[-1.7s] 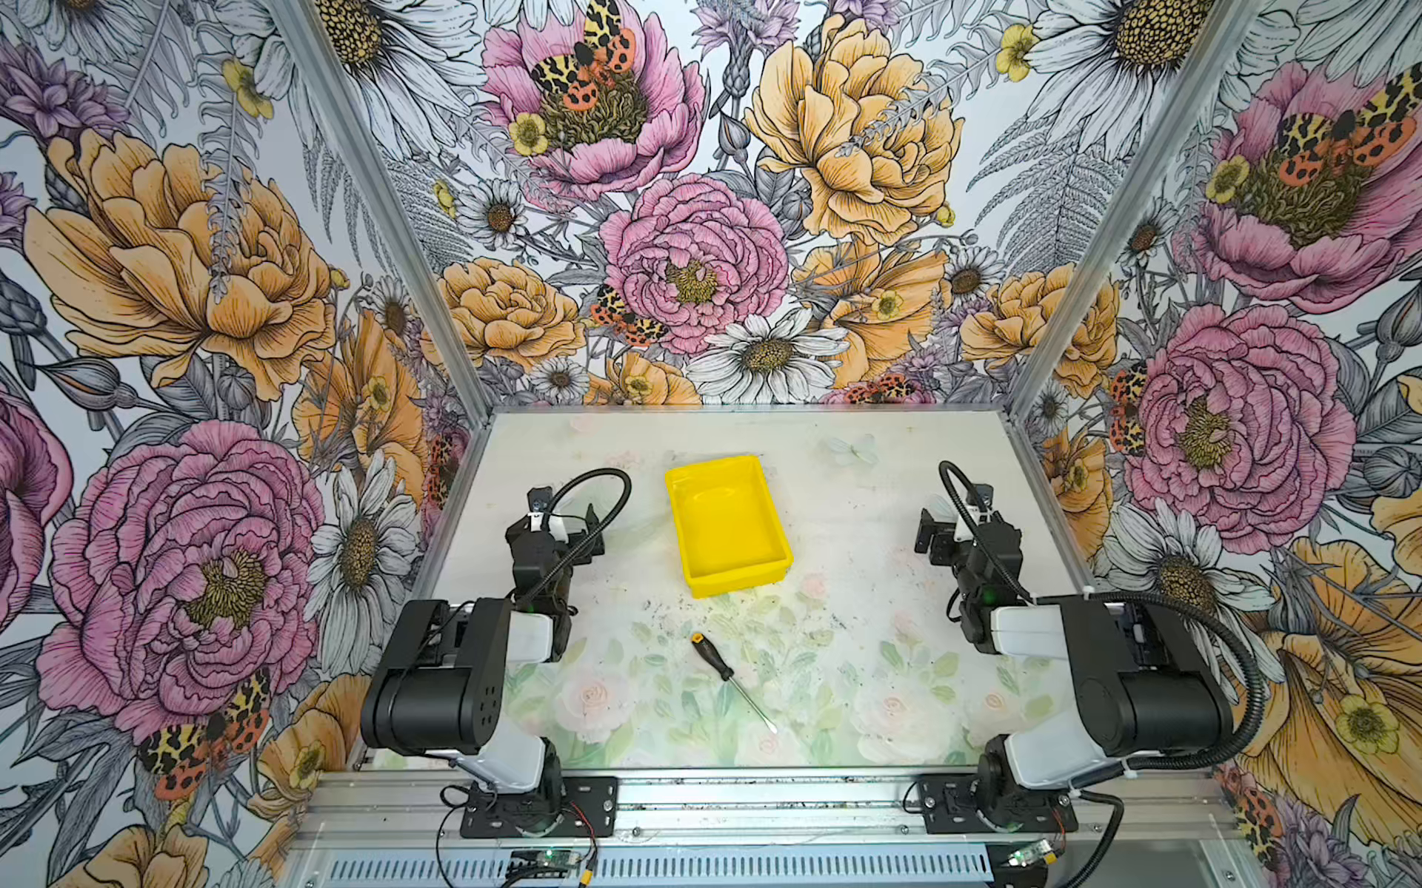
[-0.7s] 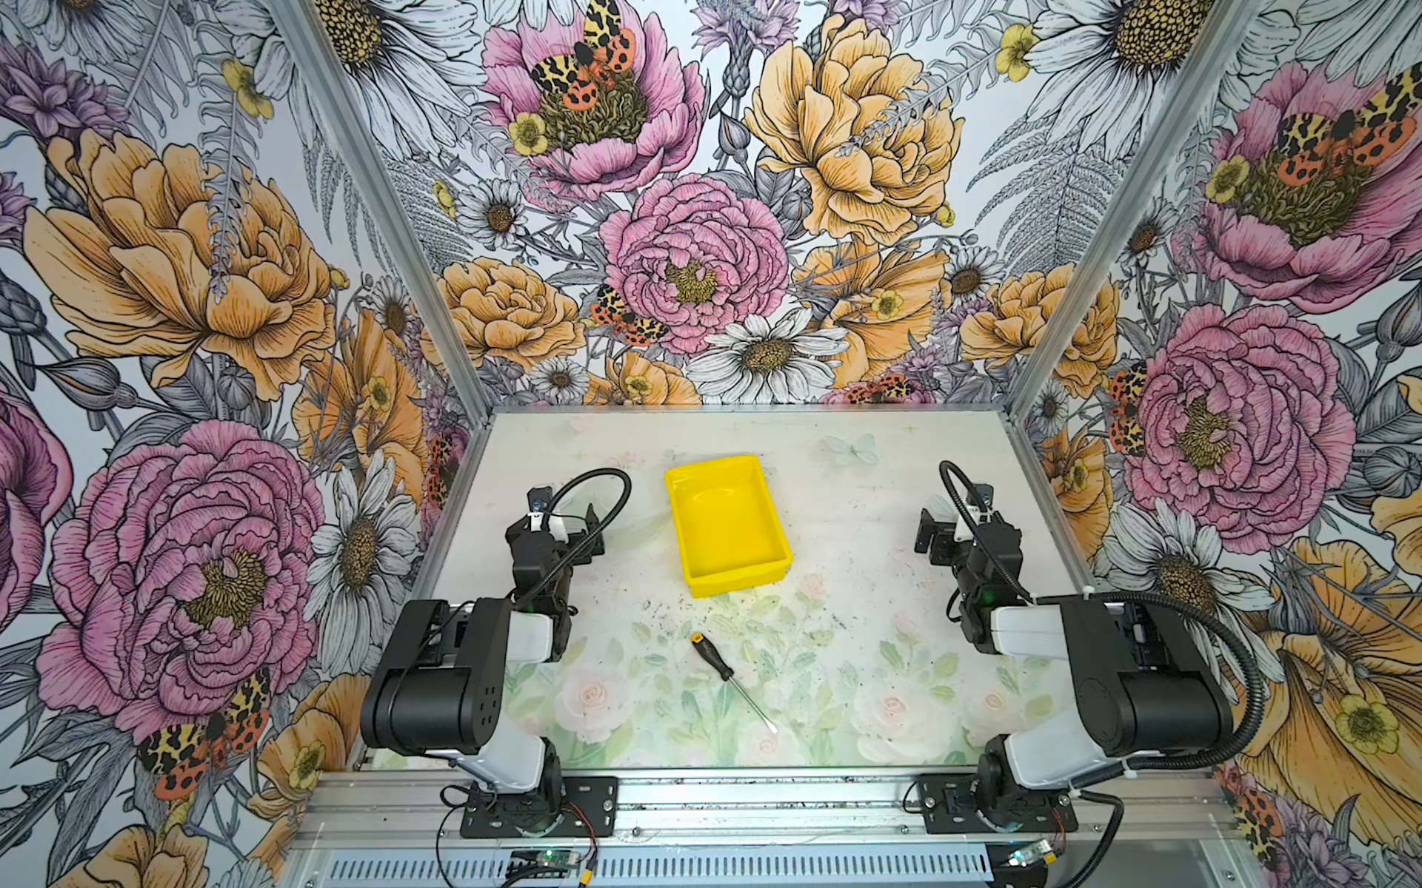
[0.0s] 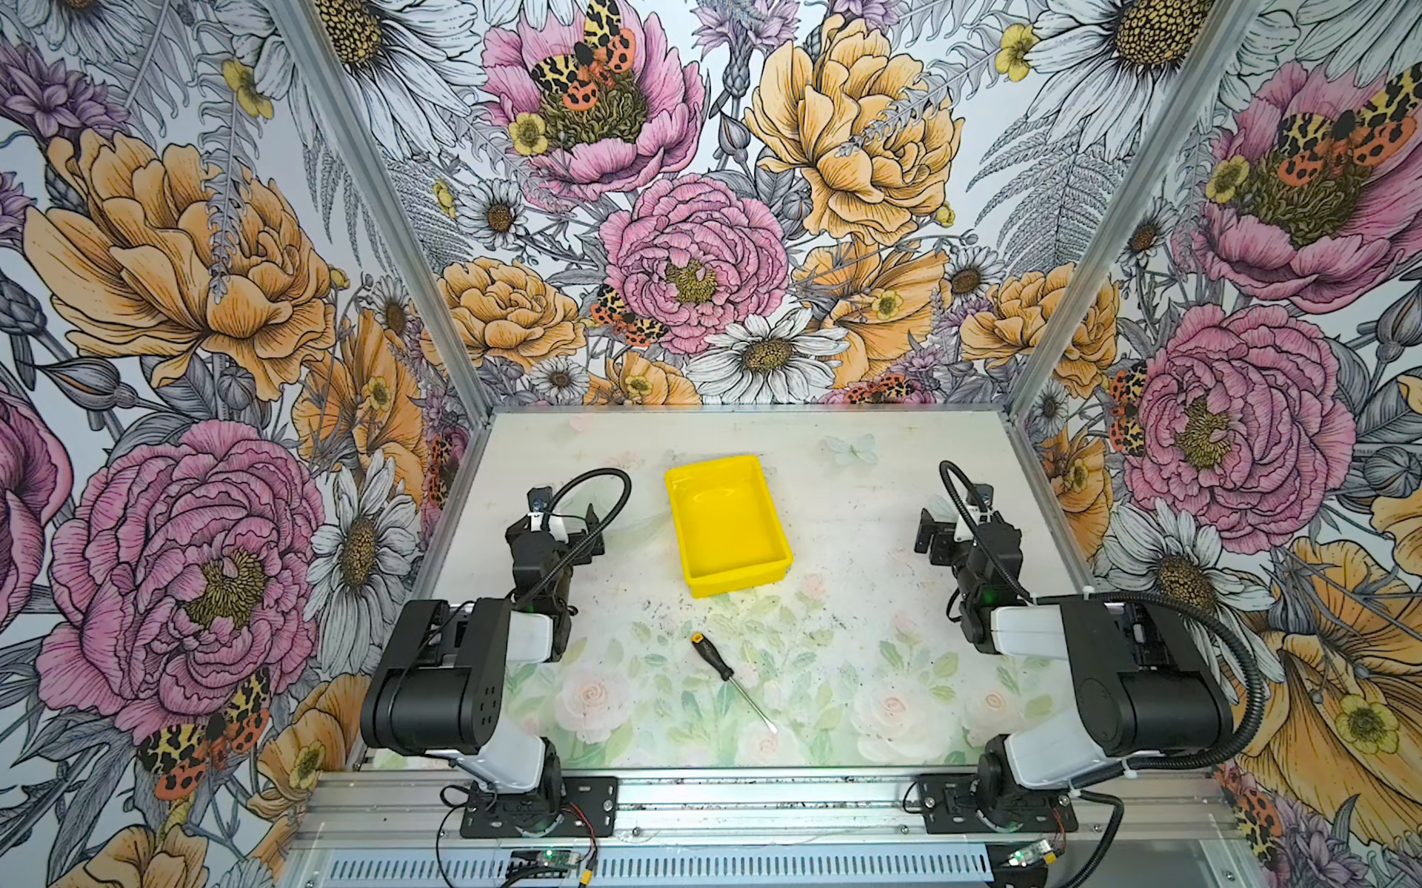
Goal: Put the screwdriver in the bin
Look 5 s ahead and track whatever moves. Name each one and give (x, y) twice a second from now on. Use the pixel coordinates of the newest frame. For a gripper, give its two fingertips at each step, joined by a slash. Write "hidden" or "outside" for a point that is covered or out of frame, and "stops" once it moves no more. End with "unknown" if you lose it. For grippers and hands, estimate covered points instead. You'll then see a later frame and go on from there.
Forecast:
left gripper: (527, 517)/(591, 508) (528, 508)/(593, 499) (548, 516)/(611, 509) (588, 550)/(648, 545) (634, 611)/(692, 603) (669, 656)/(729, 646) (689, 677)/(749, 664) (694, 686)/(746, 670) (701, 690)/(739, 673) stops
right gripper: (924, 511)/(984, 513) (908, 508)/(969, 508) (875, 518)/(935, 514) (831, 548)/(887, 533) (805, 599)/(855, 571) (797, 643)/(842, 602) (802, 642)/(849, 604) stops

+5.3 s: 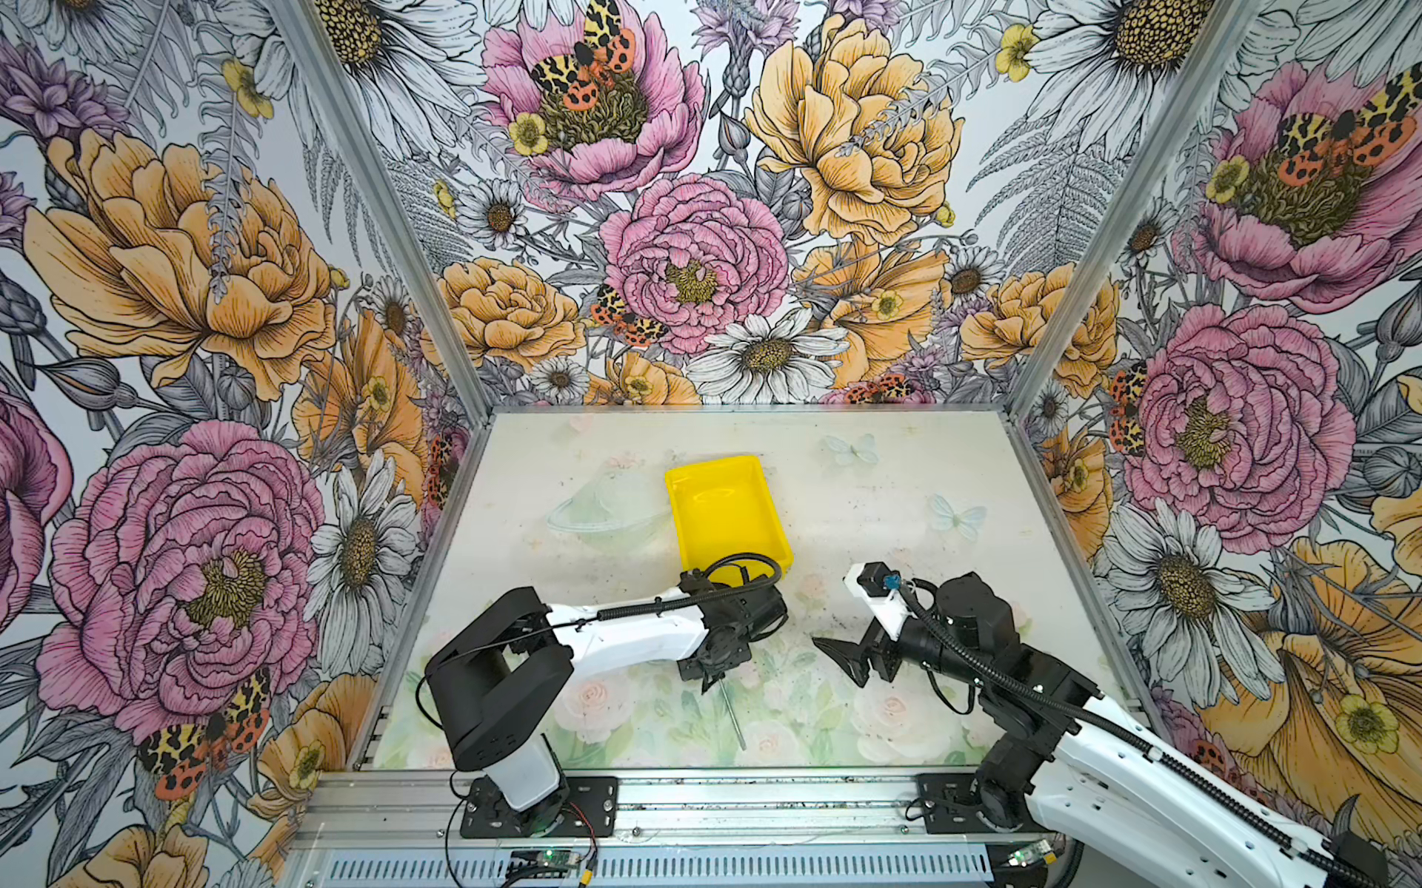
screwdriver with black and yellow handle: (724, 688) (724, 635) (704, 517) (715, 503) (720, 526) stops
left gripper: (704, 690)/(729, 677) (702, 635)/(729, 622) (691, 517)/(713, 509) (703, 498)/(726, 494) (706, 519)/(732, 516) (691, 528)/(725, 523) (641, 552)/(687, 544) (577, 562)/(631, 558) (533, 563)/(593, 557) (503, 562)/(569, 547) (491, 553)/(558, 533)
right gripper: (811, 639)/(860, 604) (815, 633)/(864, 597) (811, 608)/(862, 577) (810, 603)/(860, 570) (814, 601)/(863, 568) (816, 598)/(867, 567) (822, 591)/(874, 561) (833, 569)/(887, 548) (863, 552)/(919, 540) (915, 546)/(974, 541) (922, 533)/(982, 533)

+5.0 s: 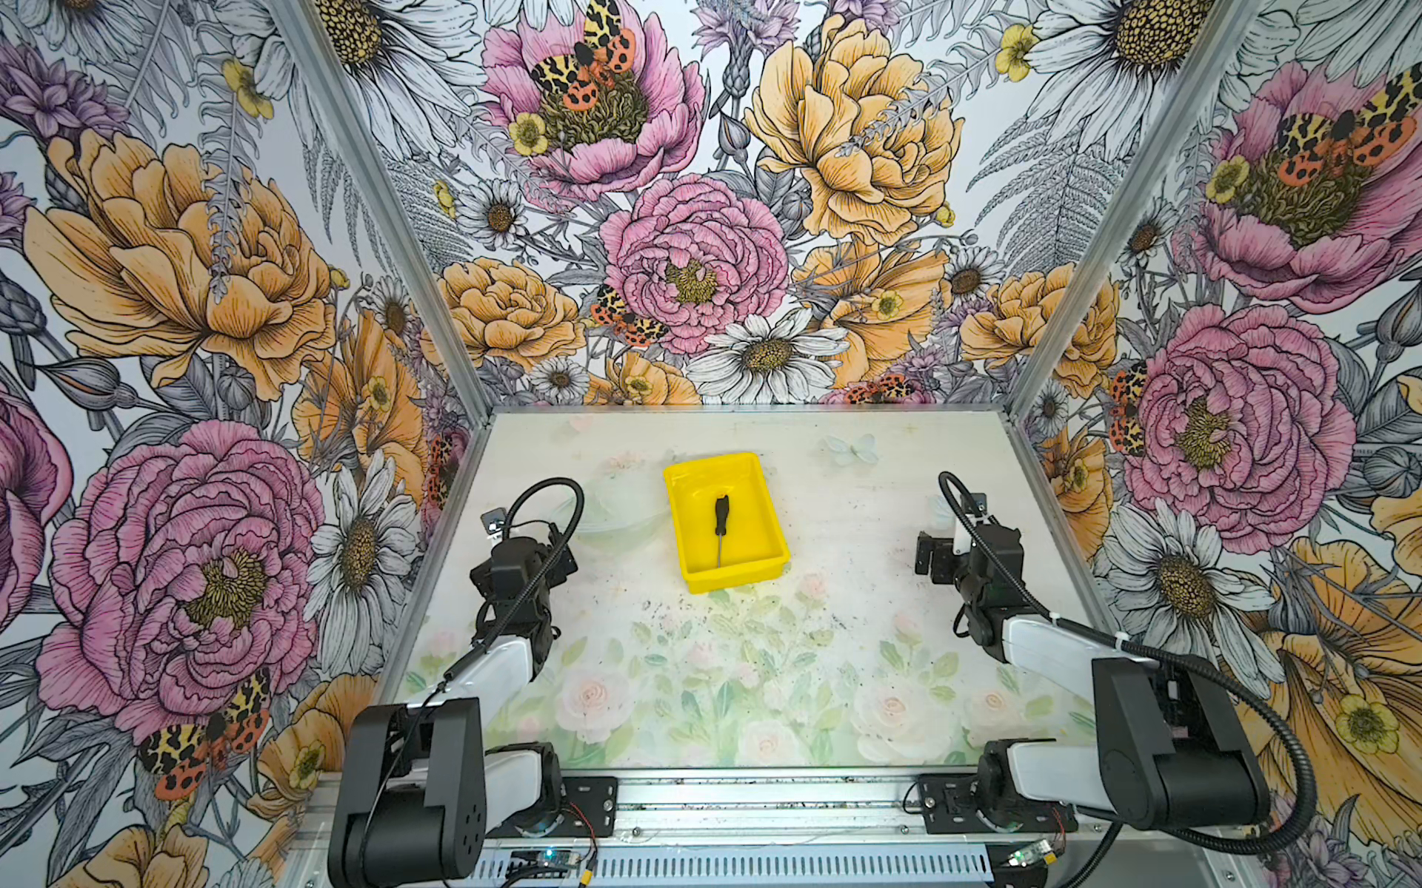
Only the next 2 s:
left gripper: (491, 553)/(558, 533) (504, 531)/(566, 512) (523, 518)/(584, 505) stops

